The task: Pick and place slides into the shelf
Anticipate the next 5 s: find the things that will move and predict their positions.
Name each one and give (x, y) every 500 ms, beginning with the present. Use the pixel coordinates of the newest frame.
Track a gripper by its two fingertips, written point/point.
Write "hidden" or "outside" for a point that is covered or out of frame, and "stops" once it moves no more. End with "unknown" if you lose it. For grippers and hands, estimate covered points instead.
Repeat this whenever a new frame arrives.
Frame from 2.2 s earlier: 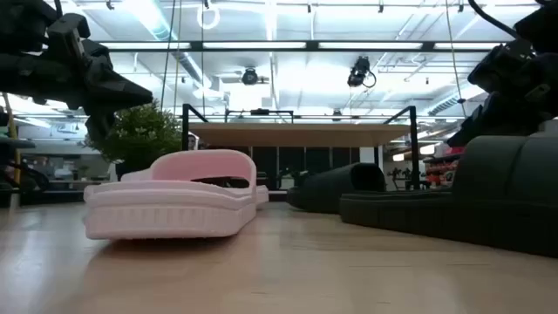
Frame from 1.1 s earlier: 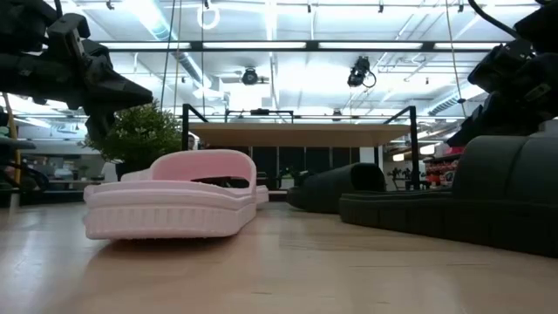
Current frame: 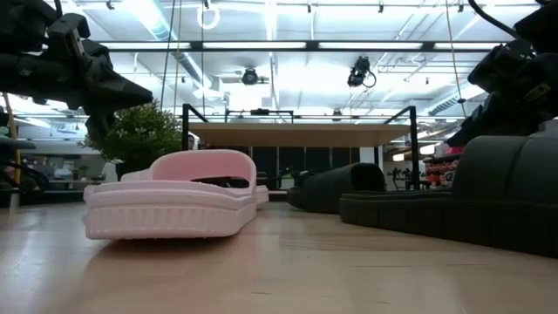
robot's left gripper: (152, 99)/(151, 95) (151, 99)/(151, 96) (152, 100)/(151, 95) (152, 99)/(151, 96) (151, 99)/(151, 96) (152, 100)/(151, 95) (155, 78)/(154, 73) (150, 10)/(149, 6) outside outside outside
robot's right gripper: (450, 145)/(449, 145) (450, 145)/(449, 145) (450, 145)/(449, 145) (450, 145)/(449, 145) (450, 145)/(449, 145) (440, 87)/(439, 88) (432, 14)/(432, 16) outside outside outside outside

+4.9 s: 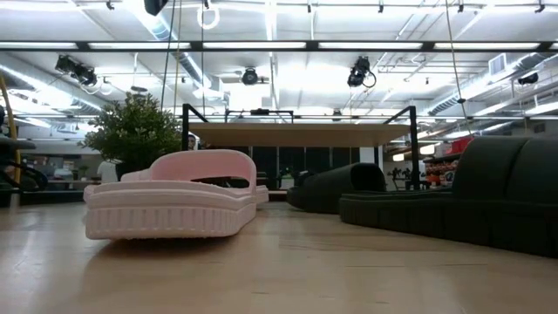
robot's left gripper: outside outside outside outside outside outside (204, 0)/outside stops
robot's right gripper: outside outside (444, 14)/(444, 16) (443, 51)/(444, 60) (434, 73)/(448, 87) (388, 100)/(413, 120) (400, 128)/(428, 150) (451, 157)/(485, 173) (460, 188)/(495, 205) (449, 193)/(482, 215) (435, 183)/(456, 202)

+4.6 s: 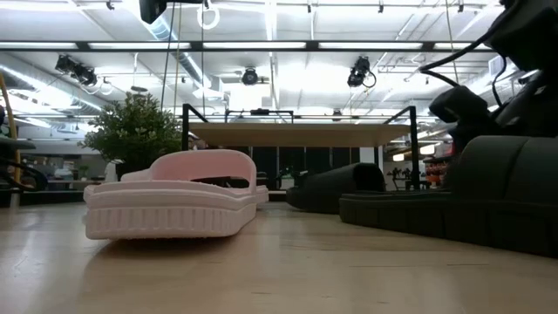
black slide sandal: (357, 190) (356, 188) (353, 153) (348, 79) (339, 26) (321, 33) (302, 41) (283, 51) (286, 45) (252, 49) (242, 88)
pink slide sandal: (180, 188) (180, 188) (173, 188) (159, 188) (148, 188) stops
robot's left gripper: (203, 1)/outside (203, 1)/outside (204, 2)/outside (204, 2)/outside (203, 2)/outside (204, 6)/outside (203, 10)/outside (204, 9)/outside outside outside outside
robot's right gripper: (442, 190)/(473, 214) (434, 182)/(450, 197) (427, 168)/(435, 178) (409, 93)/(415, 104) (399, 1)/(403, 12) (366, 36)/(369, 43) (321, 33)/(325, 40) (304, 42)/(308, 49) (303, 44)/(306, 51) (263, 46)/(266, 52) (250, 80)/(254, 85)

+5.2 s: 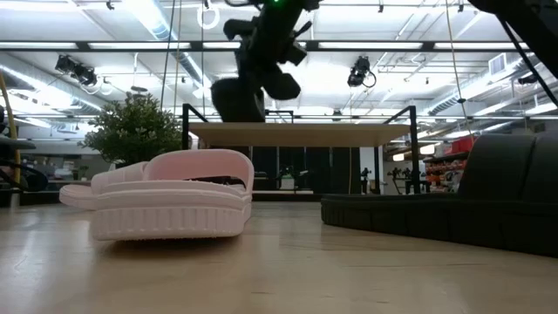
black slide sandal: (238, 101) (233, 105) (231, 107) (230, 108) (229, 108) (228, 108) (227, 108) (227, 109) (226, 110) (225, 112) (224, 115)
robot's right gripper: (247, 90)/(250, 95) (241, 100)/(243, 105) (238, 101)/(241, 106) (238, 103)/(241, 108) (237, 102)/(240, 109) (234, 101)/(240, 111) (229, 98)/(237, 112) (229, 98)/(238, 113) (234, 103)/(239, 111) (228, 101)/(236, 114) (220, 100)/(233, 118)

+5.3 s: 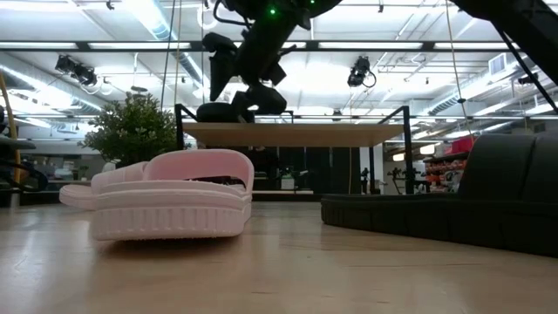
robot's right gripper: (214, 99)/(229, 118) (212, 67)/(232, 88) (286, 27)/(322, 44) outside/(380, 2) outside outside outside outside outside outside (520, 9)/(508, 52)

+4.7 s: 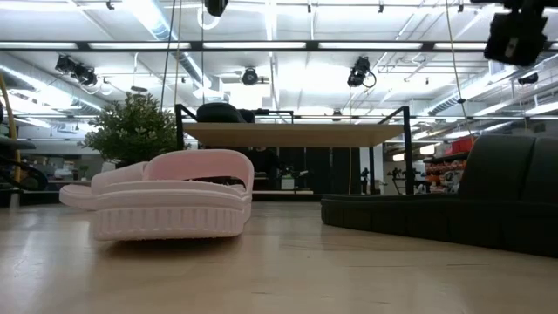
robot's right gripper: outside/(494, 25) (532, 6)/(519, 51) outside/(555, 54) outside outside outside outside outside outside (550, 43)/(538, 91) outside

